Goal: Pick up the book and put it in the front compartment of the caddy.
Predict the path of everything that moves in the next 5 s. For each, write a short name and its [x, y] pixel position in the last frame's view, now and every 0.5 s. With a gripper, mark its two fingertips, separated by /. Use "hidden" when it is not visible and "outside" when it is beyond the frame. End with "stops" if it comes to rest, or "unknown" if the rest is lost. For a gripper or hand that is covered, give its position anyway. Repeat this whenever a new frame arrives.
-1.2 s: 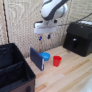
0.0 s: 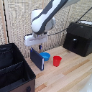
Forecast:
dark blue book: [37, 59] [37, 59] [37, 59] [37, 59] [39, 55] [42, 51] [44, 44] [47, 37] [50, 30] [50, 29] [47, 30]
gripper: [41, 48]/[33, 50] [40, 52]/[33, 54] [40, 55]/[33, 56] [39, 55]/[34, 57] [38, 55]/[36, 56] [41, 48]/[40, 48] [46, 40]/[44, 40] [49, 33]/[47, 33] [53, 27]/[52, 27] [55, 26]/[53, 26] [51, 27]/[50, 27]

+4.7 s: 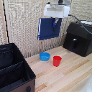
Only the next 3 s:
dark blue book: [50, 29] [45, 31] [38, 33] [31, 34] [23, 37] [15, 43] [9, 55]
gripper: [54, 26]/[52, 26] [49, 28]/[48, 28] [43, 29]/[41, 28] [37, 30]/[35, 29] [30, 32]/[28, 31] [22, 37]/[20, 36] [14, 49]/[13, 48]

